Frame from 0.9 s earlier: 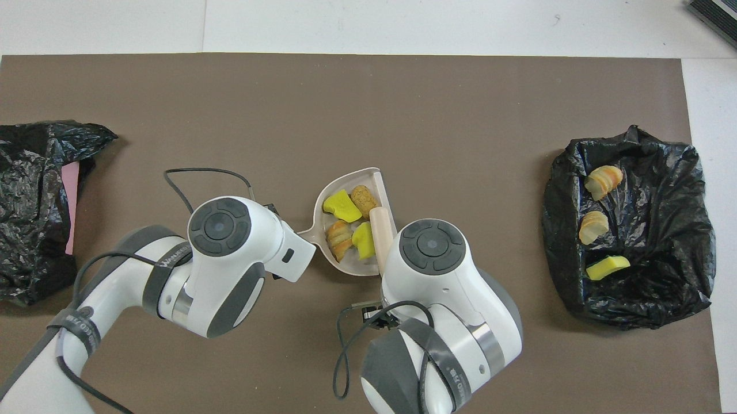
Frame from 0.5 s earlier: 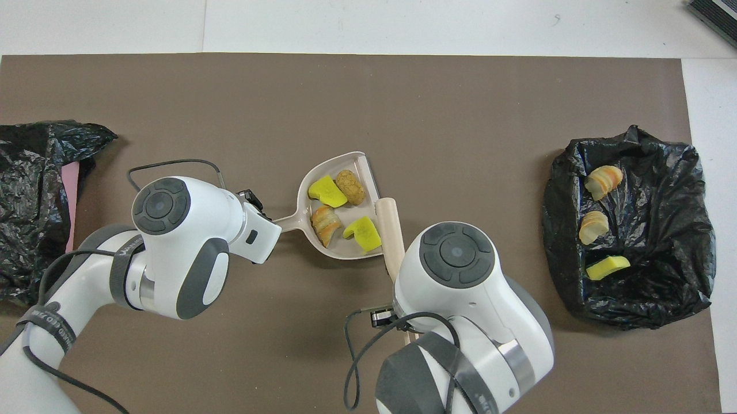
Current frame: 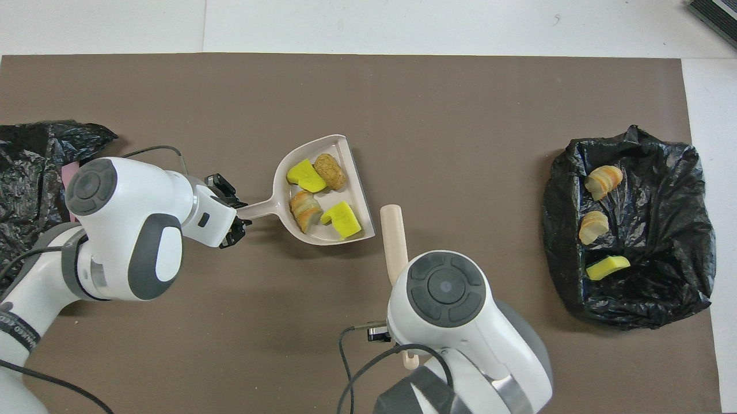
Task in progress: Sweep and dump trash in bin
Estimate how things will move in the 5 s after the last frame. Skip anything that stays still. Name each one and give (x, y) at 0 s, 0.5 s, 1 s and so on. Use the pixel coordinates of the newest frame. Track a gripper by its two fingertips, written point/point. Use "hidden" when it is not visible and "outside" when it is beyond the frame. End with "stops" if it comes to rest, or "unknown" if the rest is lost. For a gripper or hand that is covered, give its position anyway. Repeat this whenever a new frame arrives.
beige dustpan: (314, 193) (267, 175) (201, 166) (102, 183) (19, 207) hidden hidden hidden hidden hidden hidden
beige hand brush: (400, 285) (369, 325) (348, 351) stops
yellow sponge wedge: (305, 176) (261, 155) (199, 145) (99, 160) hidden hidden (7, 178) (7, 178) (7, 178) (7, 178) hidden
brown nugget: (329, 171) (289, 152) (229, 143) (131, 159) (30, 185) (4, 195) (21, 184) (32, 177) (32, 177) (32, 177) hidden
striped croissant piece: (305, 210) (259, 194) (194, 187) (91, 201) hidden hidden (5, 206) (5, 206) (5, 206) (5, 206) hidden
notched yellow sponge piece: (342, 220) (295, 207) (230, 203) (127, 220) (23, 245) (1, 246) hidden hidden hidden hidden hidden
robot's left gripper: (246, 220)/(242, 206) (198, 195)/(196, 179) (117, 188)/(115, 170) (15, 202)/(14, 184) outside outside outside outside outside outside outside
robot's right gripper: (414, 333)/(399, 335) (383, 387)/(369, 387) outside outside outside outside (401, 355)/(354, 343) (503, 283)/(449, 268) (619, 243)/(554, 232) (672, 203)/(605, 187) (693, 200)/(626, 181)

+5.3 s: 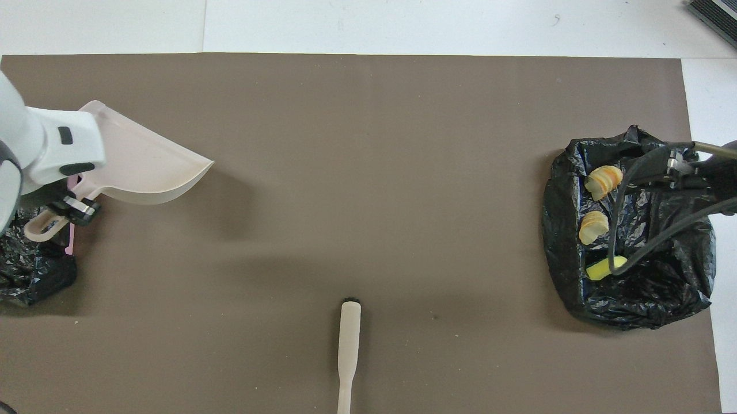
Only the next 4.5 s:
beige dustpan: (129, 164) (243, 157) (321, 174) (355, 186) stops
robot's left gripper: (78, 217)/(58, 208) (226, 213)/(205, 211) (309, 232)/(291, 230) (357, 244)/(342, 242) (362, 241)/(320, 237) (300, 192)/(252, 194) (206, 170)/(154, 172) (125, 171)/(70, 168) (89, 190)/(27, 186) (79, 193)/(15, 187)
robot's right gripper: (694, 206)/(627, 187) (690, 208)/(623, 190) (686, 210)/(620, 191) (684, 211)/(618, 196) (683, 213)/(617, 198) (683, 213)/(617, 199) (677, 214)/(610, 200) stops

